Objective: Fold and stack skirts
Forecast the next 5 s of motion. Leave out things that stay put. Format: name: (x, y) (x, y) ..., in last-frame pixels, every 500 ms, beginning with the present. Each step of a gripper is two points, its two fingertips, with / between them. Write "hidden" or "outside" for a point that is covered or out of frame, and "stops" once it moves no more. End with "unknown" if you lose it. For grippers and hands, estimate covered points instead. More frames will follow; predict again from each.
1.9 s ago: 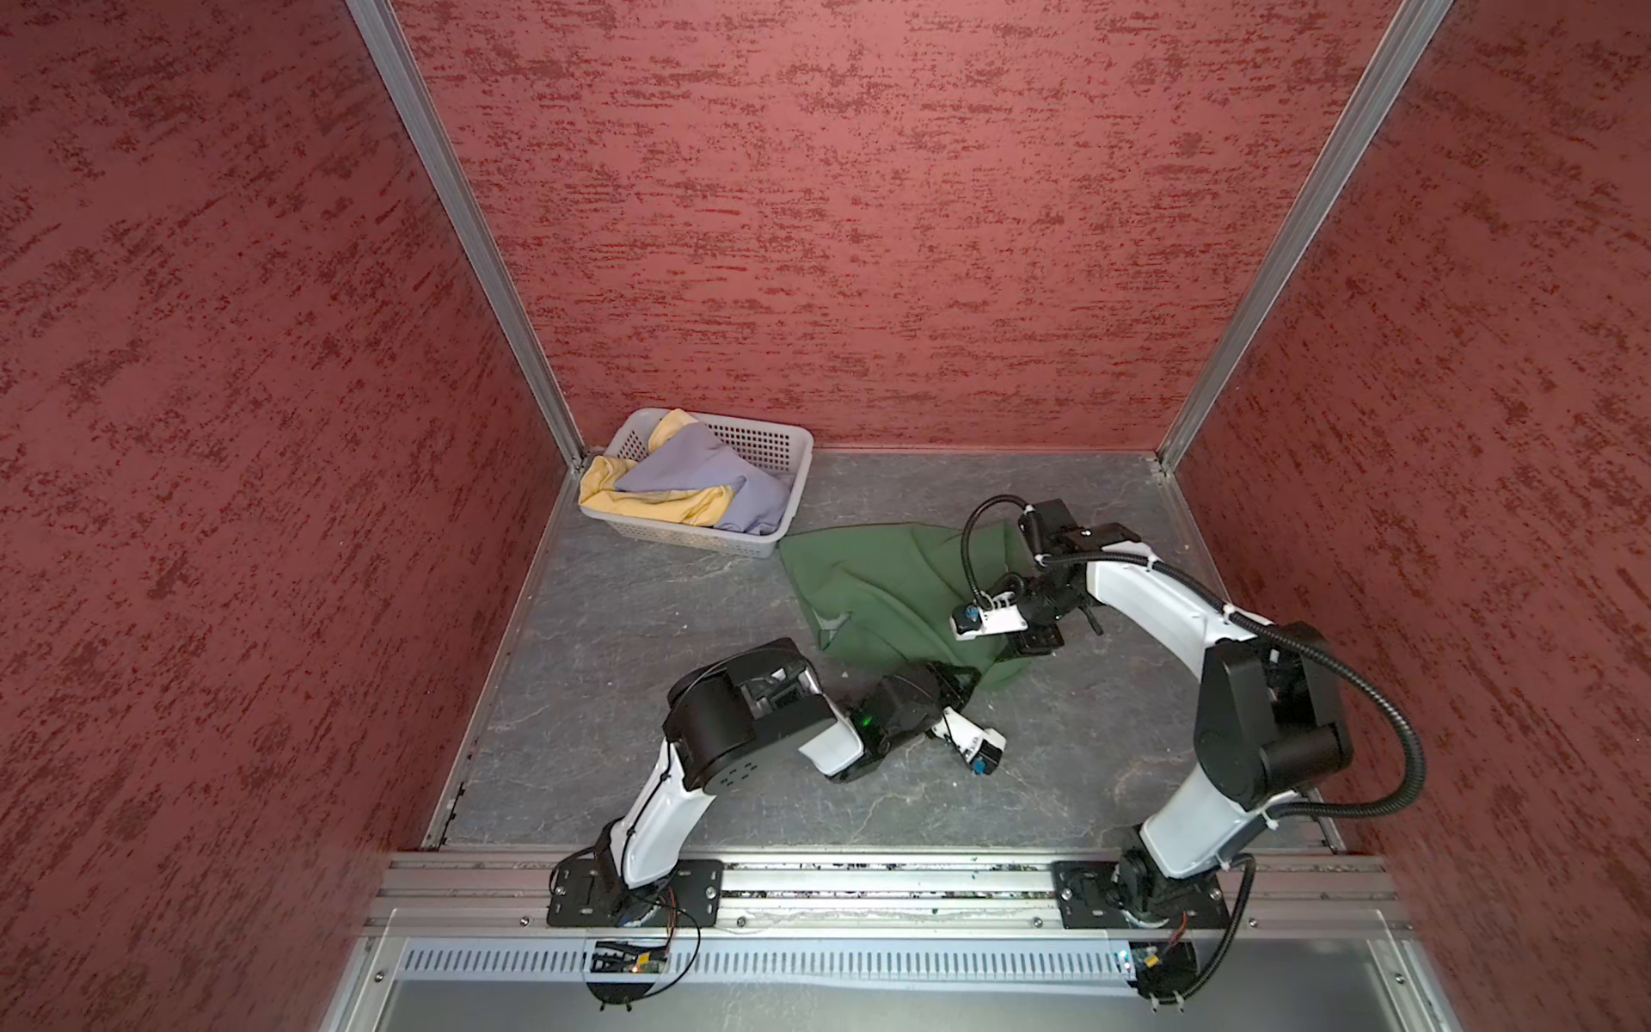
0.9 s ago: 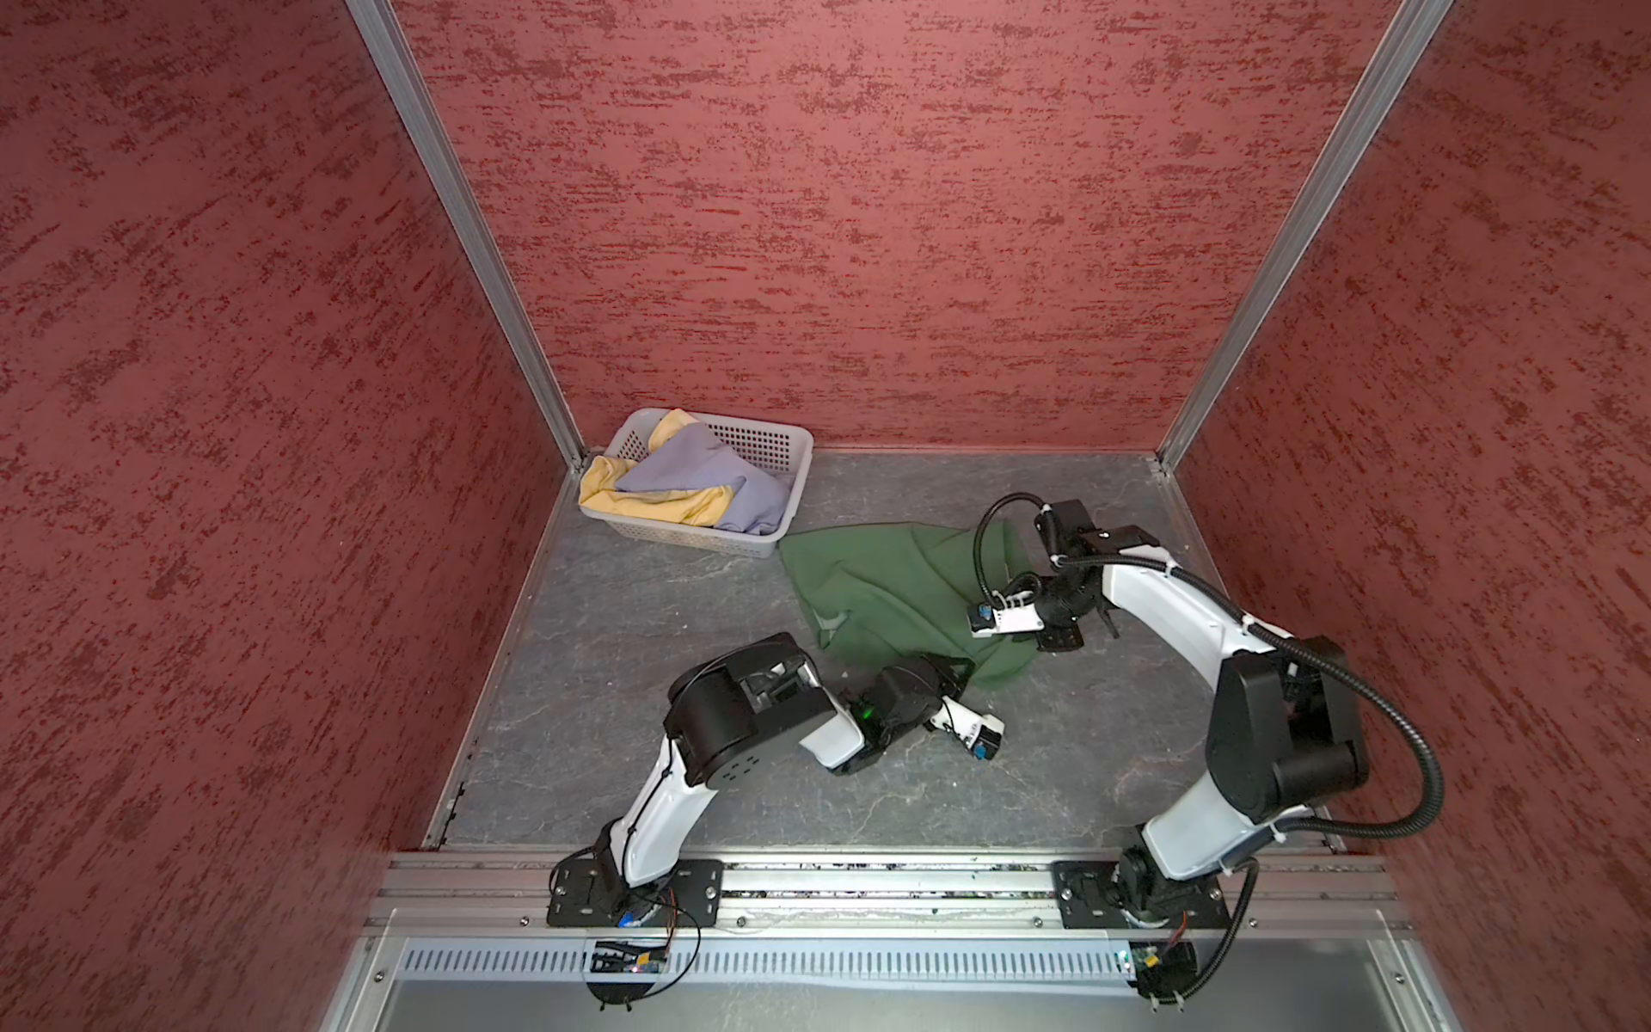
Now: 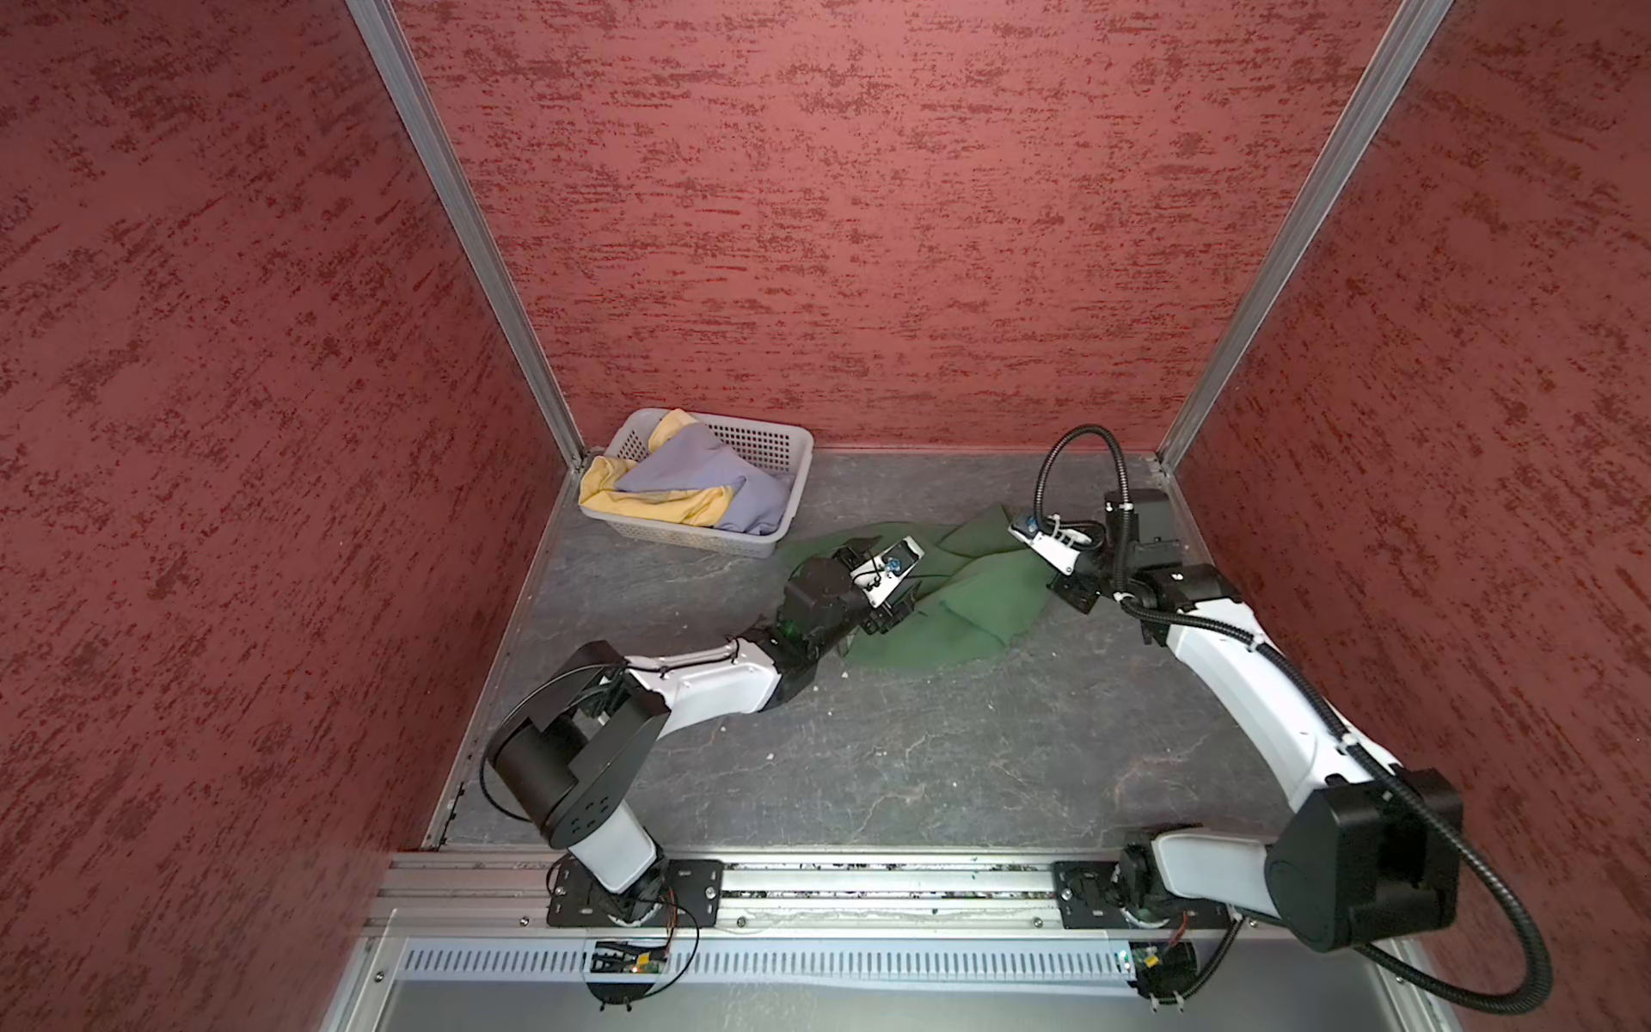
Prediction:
green skirt: (924, 586) (949, 583) (977, 572) (982, 580) (980, 580) (978, 580) (983, 583) (921, 630) (945, 650) (960, 663) (960, 663)
robot's left gripper: (883, 540)/(918, 581) (909, 604)/(931, 648) (929, 585)/(956, 623) (921, 543)/(953, 577) (939, 571)/(969, 617) (973, 564)/(987, 585) (935, 549)/(936, 549) (909, 598)/(910, 600) (870, 624)/(872, 629) (886, 605)/(894, 628) (877, 664)/(890, 685)
robot's right gripper: (1046, 555)/(1047, 555) (1060, 508)/(1060, 508) (1059, 482)/(1060, 481) (1055, 495)/(1055, 495) (1059, 493)/(1059, 492) (1057, 495)/(1058, 495) (1065, 496)/(1065, 496) (1042, 512)/(1042, 512) (1051, 535)/(1052, 535) stops

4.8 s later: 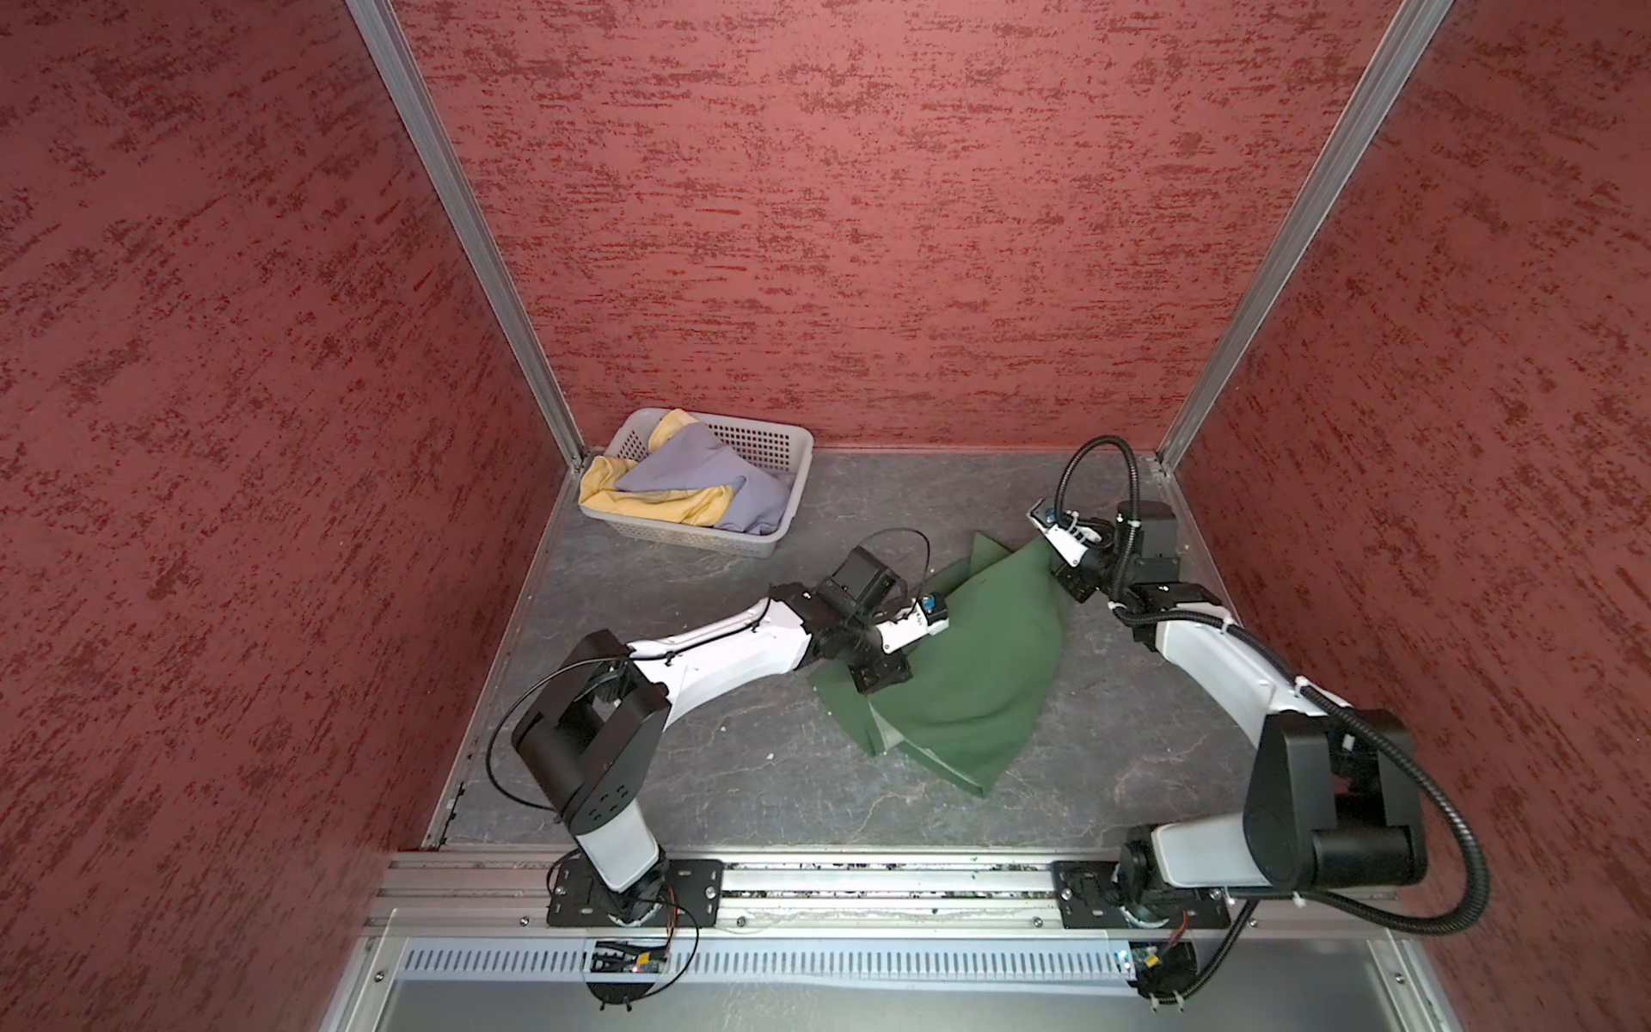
green skirt: (960, 663) (961, 663) (963, 663) (965, 663) (965, 659) (959, 664) (955, 666) (954, 666) (945, 628) (956, 547) (962, 511)
robot's left gripper: (896, 653)/(907, 677) (864, 672)/(880, 692) (870, 684)/(877, 693) (873, 682)/(874, 684) (896, 643)/(898, 645) (879, 695)/(883, 701) (880, 686)/(888, 697) (888, 681)/(888, 682) (874, 615)/(874, 616) (820, 468)/(821, 468) (828, 378)/(829, 378)
robot's right gripper: (1055, 540)/(1056, 540) (1057, 546)/(1057, 546) (1057, 545)/(1057, 545) (1057, 545)/(1058, 545) (1057, 546)/(1058, 546) (1058, 547)/(1058, 547) (1058, 547)/(1058, 547) (1058, 547)/(1058, 547) (1067, 534)/(1067, 534) (1109, 498)/(1109, 498) (1126, 482)/(1127, 482)

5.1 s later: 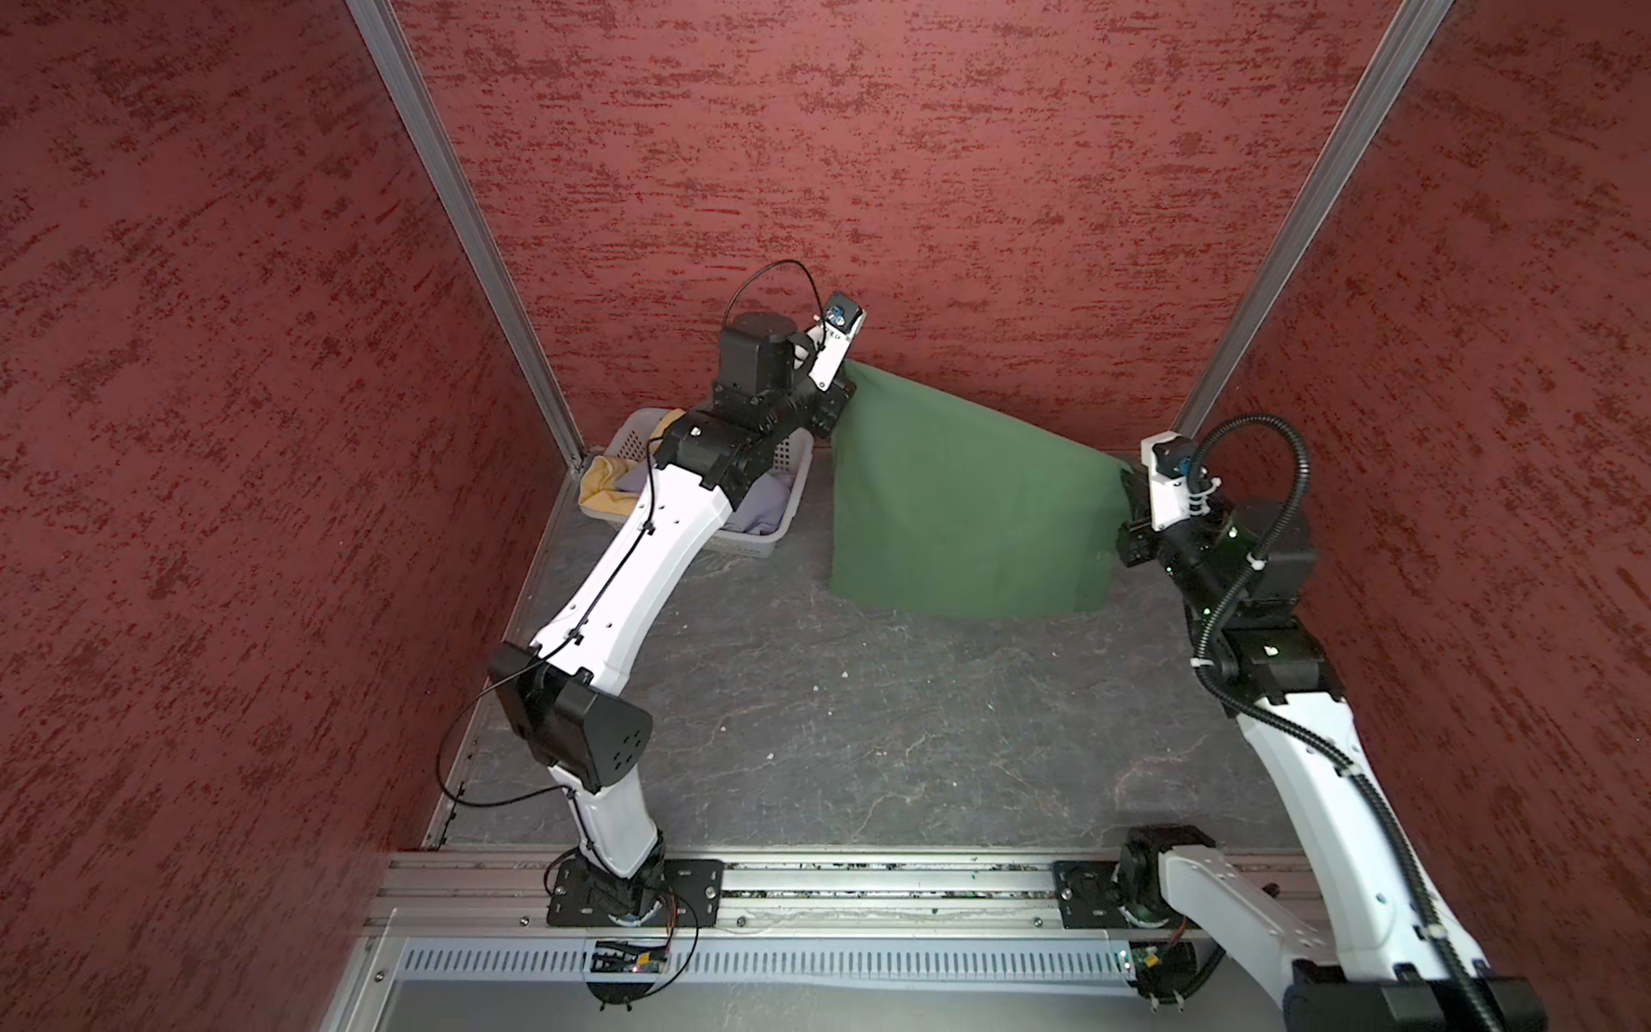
green skirt: (962, 506) (968, 515) (974, 524) (924, 593) (921, 604) (918, 606) (924, 590) (929, 573) (931, 568) stops
robot's left gripper: (835, 363)/(835, 363) (863, 311)/(863, 311) (852, 394)/(852, 395) (801, 519)/(802, 519) (789, 518)/(789, 519) (843, 489)/(844, 489) (864, 479)/(864, 479) (860, 473)/(860, 474) (852, 483)/(852, 484) (825, 487)/(849, 497) (852, 490)/(888, 515)
robot's right gripper: (1127, 473)/(1128, 472) (1127, 433)/(1127, 433) (1124, 500)/(1124, 500) (1048, 594)/(1049, 594) (1018, 648)/(1018, 648) (1039, 646)/(1039, 646) (1053, 620)/(1053, 620) (1051, 582)/(1051, 582) (1044, 561)/(1044, 561) (1025, 539)/(1038, 543) (1040, 519)/(1065, 527)

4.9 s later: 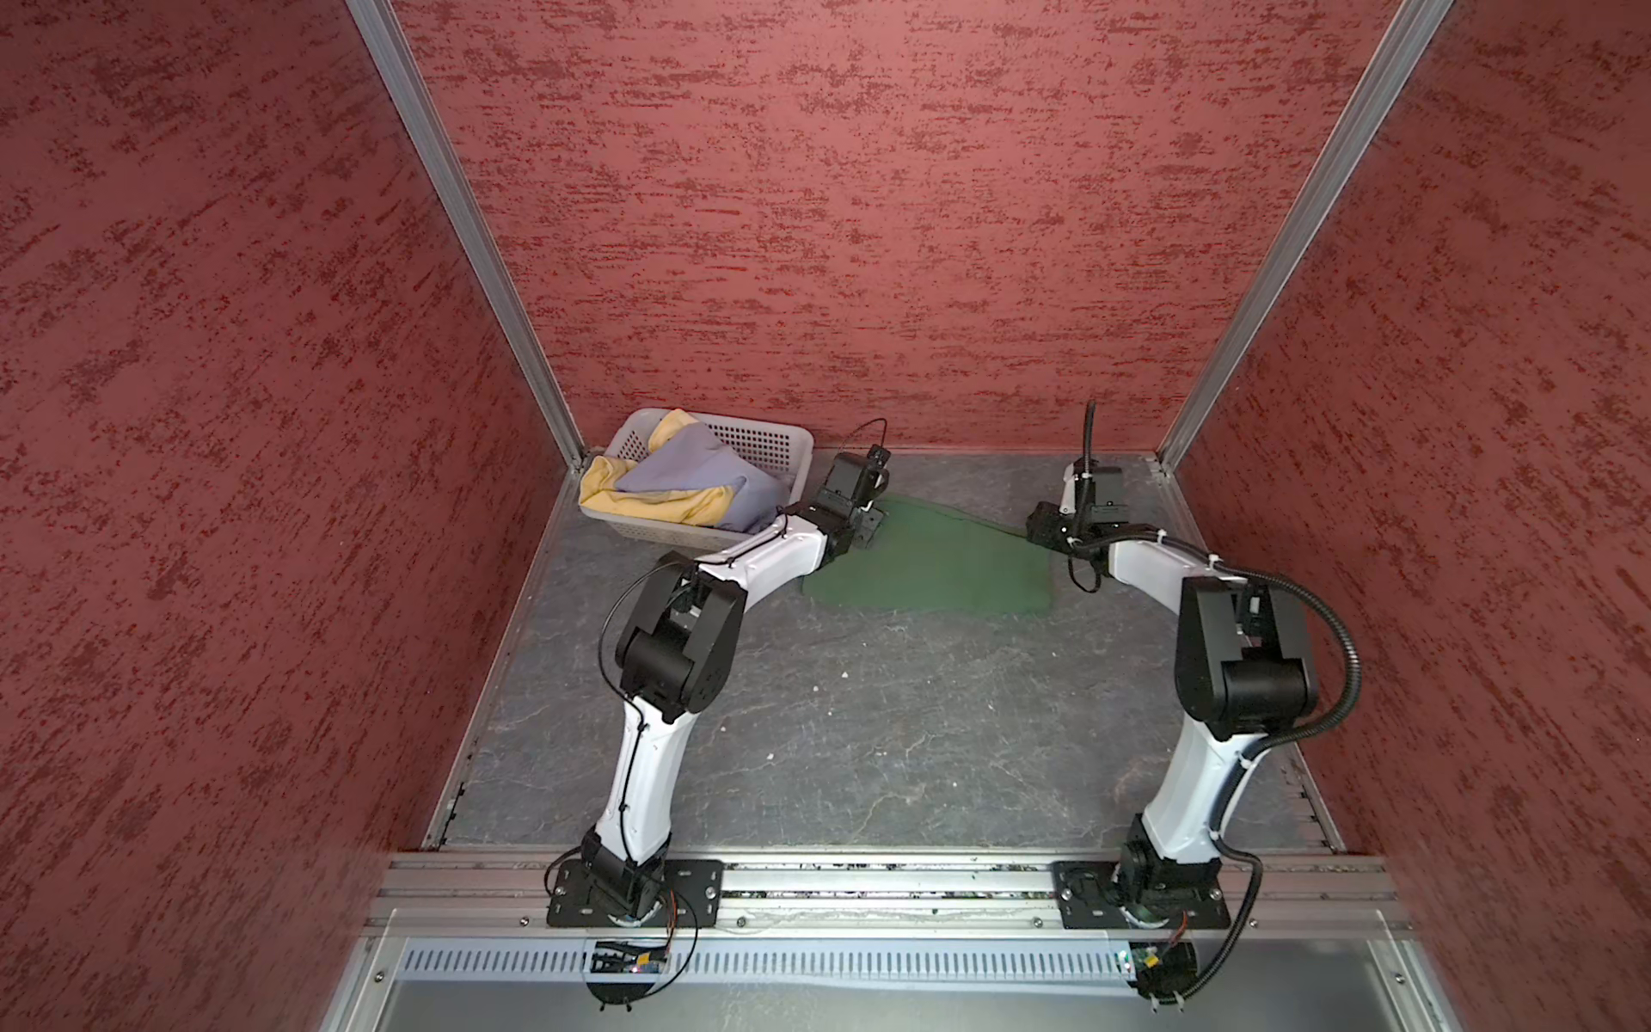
green skirt: (926, 557) (921, 555) (921, 555) (921, 555) (921, 555) (921, 555) (921, 561) (921, 569) (922, 577) (927, 585) (938, 596)
robot's left gripper: (834, 494)/(870, 515) (926, 534)/(948, 576) (969, 567)/(978, 615) (992, 593)/(991, 637) (993, 601)/(991, 626) (996, 598)/(996, 598) (992, 596)/(993, 597) (1001, 624)/(1001, 625) (1003, 641)/(1003, 641) (1008, 644)/(1009, 646) (980, 597)/(995, 630)
robot's right gripper: (1033, 520)/(1058, 528) (1042, 530)/(1059, 536) (1037, 545)/(1038, 545) (1032, 526)/(1047, 533) (1069, 498)/(1088, 506) (1073, 536)/(1086, 544) (1041, 562)/(1064, 580) (1038, 604)/(1063, 630) (1036, 617)/(1057, 642) (1041, 626)/(1050, 638) (1052, 642)/(1053, 643)

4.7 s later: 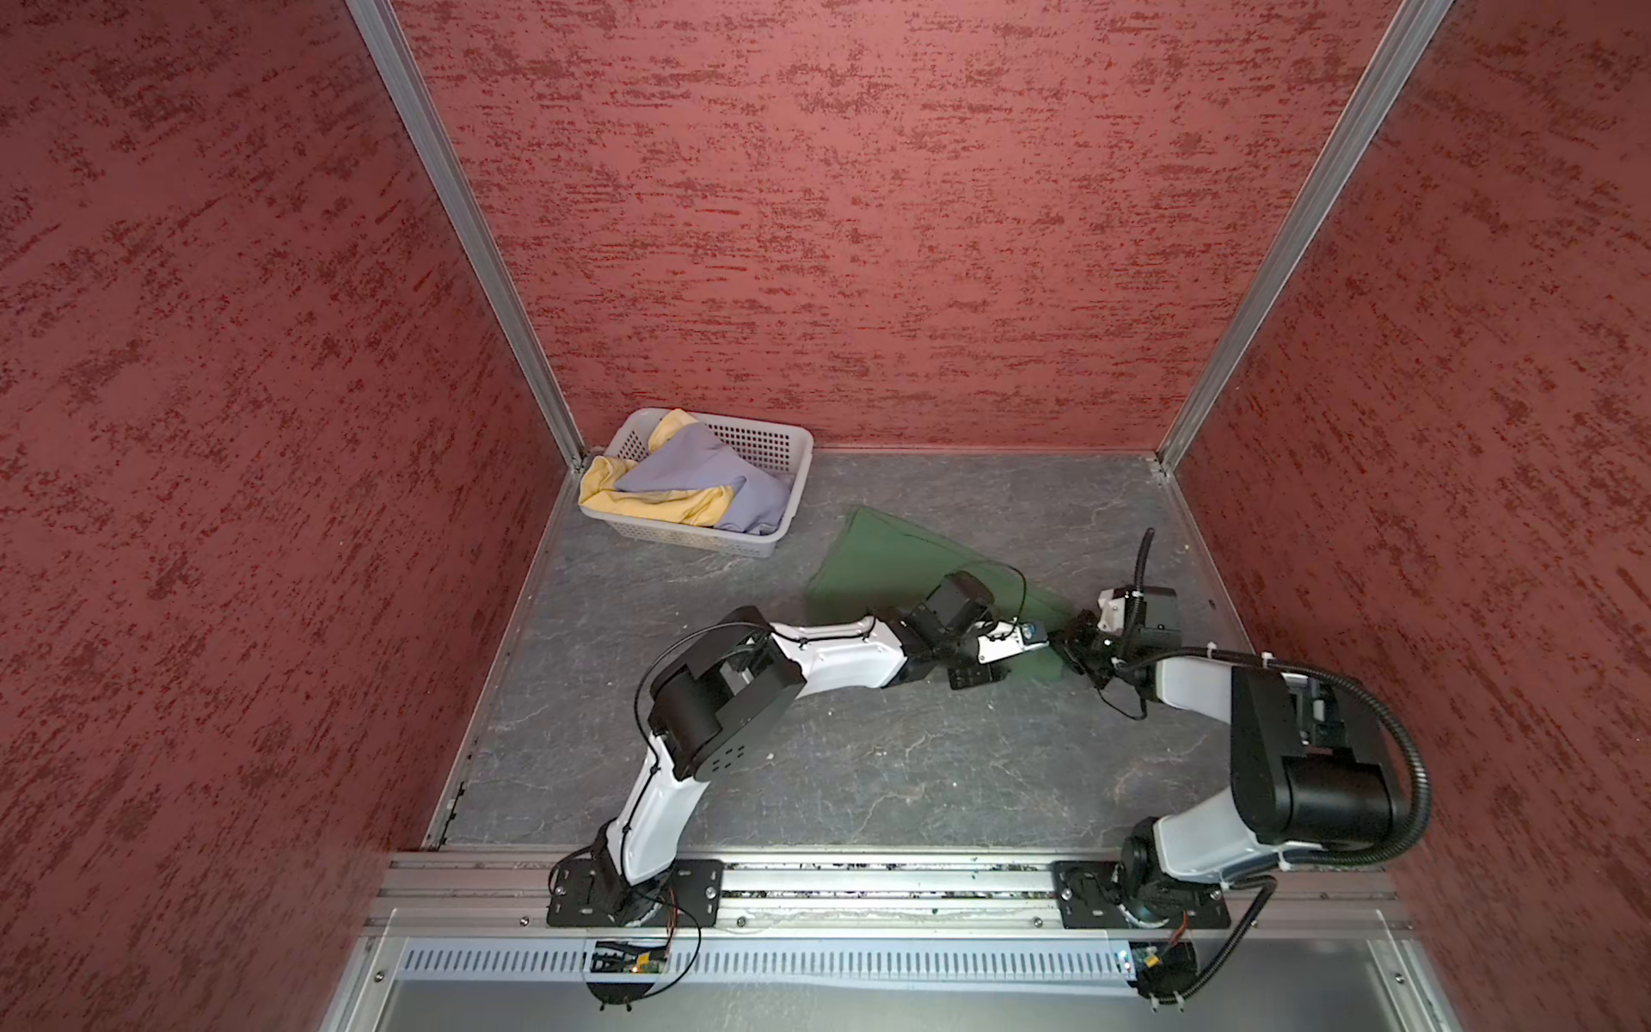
green skirt: (929, 588) (944, 601) (960, 614) (1011, 622) (1014, 611) (1001, 601) (997, 599) (998, 599) (1001, 599) (991, 599) (973, 591)
robot's left gripper: (1001, 636)/(1008, 670) (980, 583)/(990, 598) (1006, 646)/(1006, 647) (981, 620)/(982, 620) (915, 609)/(915, 609) (976, 606)/(976, 606) (1014, 664)/(1014, 664) (1038, 686)/(1038, 687) (1012, 625)/(1012, 625) (1011, 632)/(1012, 632) (989, 616)/(990, 617)
robot's right gripper: (1047, 636)/(1048, 637) (1060, 644)/(1061, 645) (1081, 651)/(1081, 652) (1119, 621)/(1120, 622) (1114, 592)/(1115, 592) (1098, 580)/(1099, 580) (1097, 566)/(1098, 566) (1100, 561)/(1100, 561) (1098, 559)/(1099, 559) (1065, 555)/(1066, 556) (1041, 538)/(1042, 538)

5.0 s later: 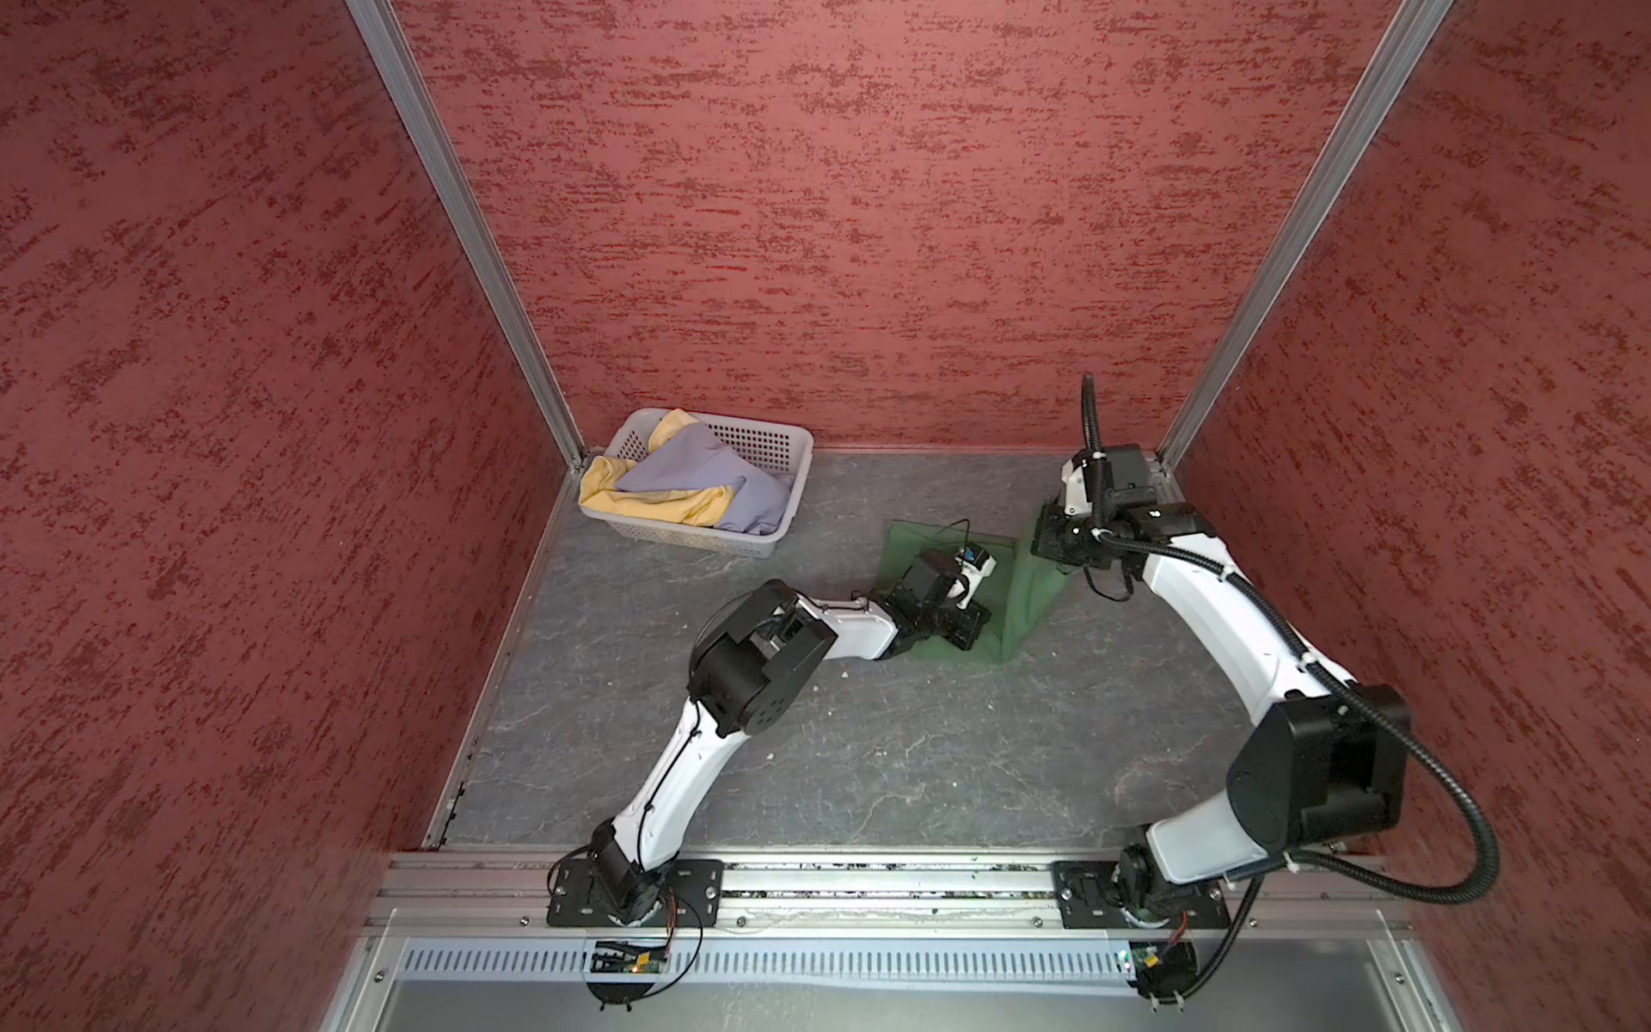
green skirt: (973, 591) (970, 587) (970, 580) (961, 579) (947, 582) (938, 583) stops
robot's left gripper: (989, 616)/(990, 617) (960, 565)/(961, 565) (880, 595)/(880, 595) (887, 597)/(887, 597) (887, 601)/(888, 601) (887, 601)/(888, 601) (877, 603)/(877, 603) (858, 593)/(859, 593) (852, 603)/(853, 603) (898, 585)/(899, 585) (898, 620)/(898, 620)
robot's right gripper: (1041, 538)/(1042, 538) (1055, 535)/(1057, 535) (1060, 518)/(1062, 518) (1010, 521)/(1011, 521) (953, 535)/(954, 535) (906, 552)/(907, 552) (896, 572)/(899, 573) (888, 573)/(898, 575) (882, 575)/(897, 580) (943, 569)/(951, 571) (966, 624)/(970, 625)

